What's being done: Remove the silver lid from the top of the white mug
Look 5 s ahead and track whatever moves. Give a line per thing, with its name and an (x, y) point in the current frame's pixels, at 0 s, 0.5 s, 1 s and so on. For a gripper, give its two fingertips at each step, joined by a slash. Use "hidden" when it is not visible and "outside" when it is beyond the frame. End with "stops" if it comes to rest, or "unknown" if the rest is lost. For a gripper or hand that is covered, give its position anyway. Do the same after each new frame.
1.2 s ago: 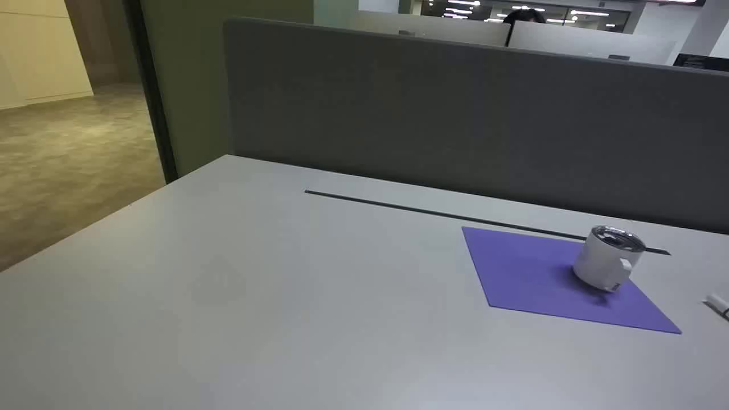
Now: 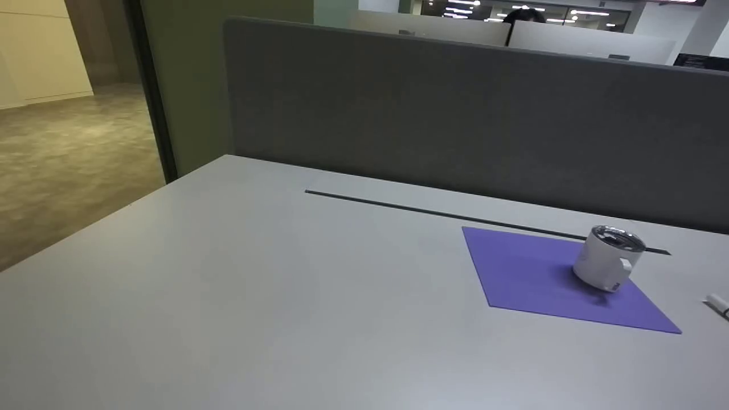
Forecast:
black robot gripper: outside (674, 177)/(695, 176) (660, 179)/(663, 180) (660, 178)/(663, 179) (646, 191)/(650, 192) (631, 213)/(635, 214) (623, 228)/(627, 229) (613, 233)/(617, 234) (608, 236)/(611, 238) (612, 238)/(615, 239) (617, 240)/(620, 241)

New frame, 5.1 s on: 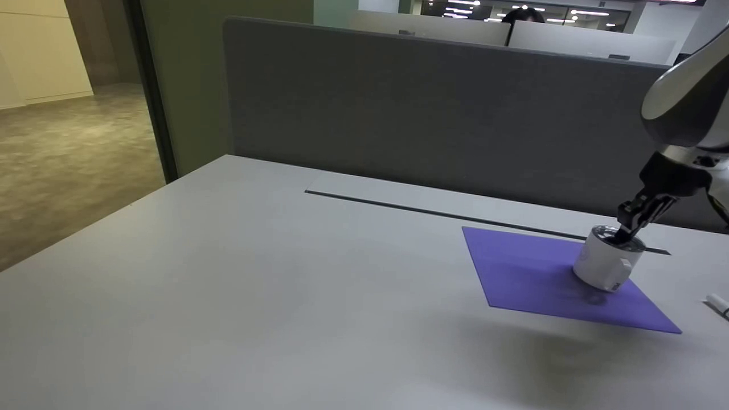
black robot gripper: (618, 240)/(622, 241) (615, 232)/(618, 233) (611, 224)/(614, 225) (614, 234)/(617, 235) (616, 241)/(620, 242) (620, 242)/(623, 243) (622, 242)/(625, 243) (623, 205)/(627, 206) (675, 167)/(678, 169) (726, 146)/(728, 148) outside

